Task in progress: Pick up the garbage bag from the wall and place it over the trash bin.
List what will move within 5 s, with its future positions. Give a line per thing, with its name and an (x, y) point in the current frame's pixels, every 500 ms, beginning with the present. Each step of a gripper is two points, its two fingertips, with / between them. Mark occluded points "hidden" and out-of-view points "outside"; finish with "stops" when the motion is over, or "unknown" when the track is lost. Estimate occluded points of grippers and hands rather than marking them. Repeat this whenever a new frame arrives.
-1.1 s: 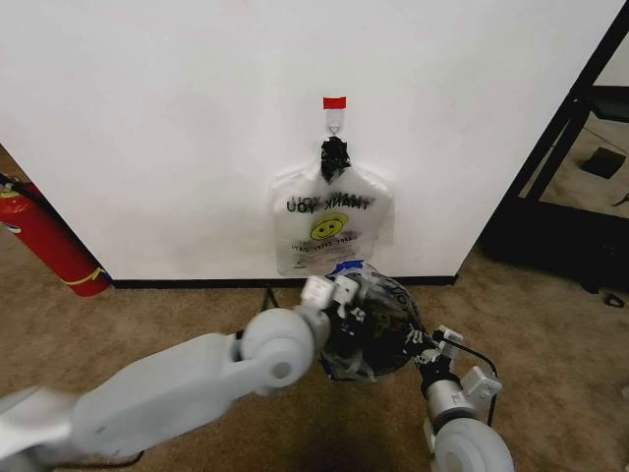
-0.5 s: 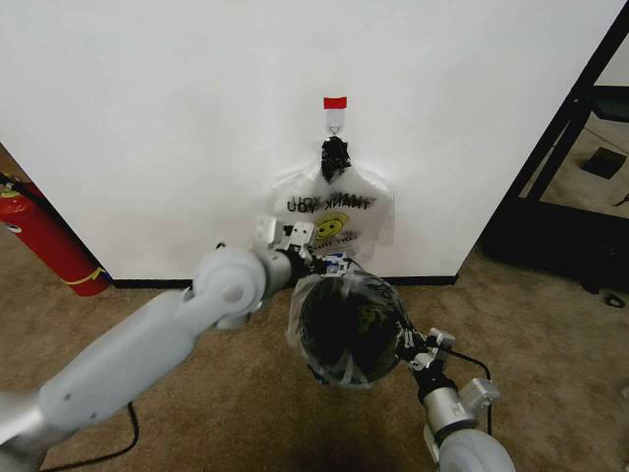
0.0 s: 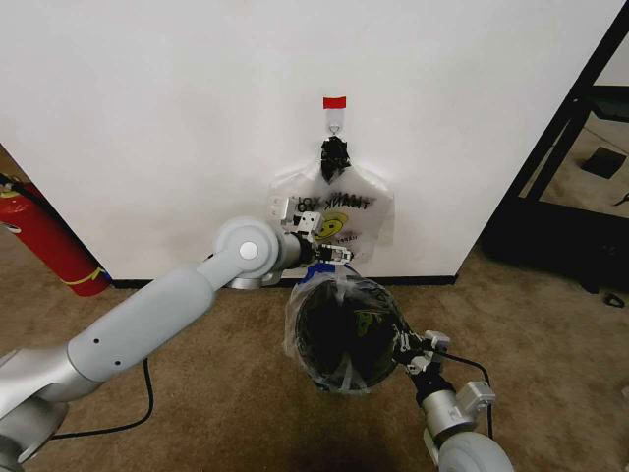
translucent plastic garbage bag: (347, 329) (346, 329) (344, 328) (341, 330) (336, 334) (336, 336) (347, 337) (347, 341) stops
round dark trash bin: (349, 334) (348, 333) (346, 332) (342, 334) (337, 337) (337, 339) (347, 341) (348, 345) stops
robot's left gripper: (317, 250)/(351, 254) (329, 259)/(349, 262) (335, 264)/(337, 264) (333, 261)/(334, 261) (326, 271)/(327, 271) (326, 245)/(342, 249) (301, 244)/(338, 258) (218, 277)/(259, 279) (220, 281)/(262, 282) (229, 290)/(272, 293) (274, 331)/(311, 335)
robot's right gripper: (394, 315)/(393, 315) (392, 313)/(392, 313) (393, 312)/(393, 312) (388, 312)/(387, 312) (386, 309)/(385, 309) (383, 314)/(383, 314) (393, 327)/(393, 327) (394, 331)/(394, 331) (398, 337)/(386, 329) (417, 348)/(388, 334) (424, 340)/(394, 327)

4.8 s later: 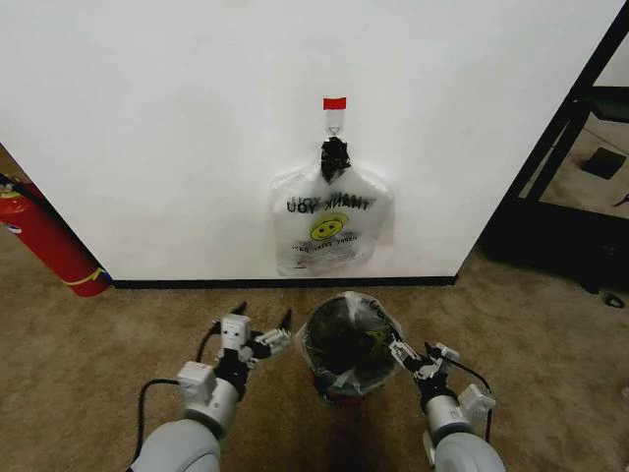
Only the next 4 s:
translucent plastic garbage bag: (350, 344) (350, 343) (352, 345) (352, 347) (340, 348) (333, 342) stops
round dark trash bin: (349, 348) (349, 348) (351, 349) (351, 351) (339, 350) (332, 346) stops
robot's left gripper: (250, 308)/(290, 314) (271, 321)/(305, 324) (299, 330)/(318, 333) (316, 339)/(318, 340) (299, 325)/(301, 325) (287, 322)/(290, 321) (281, 297)/(304, 299) (194, 277)/(237, 277) (161, 302)/(210, 297)
robot's right gripper: (424, 342)/(395, 327) (416, 343)/(387, 330) (413, 347)/(384, 334) (412, 347)/(383, 335) (403, 345)/(373, 336) (412, 339)/(381, 330) (426, 332)/(393, 323) (483, 324)/(437, 316) (500, 322)/(444, 315)

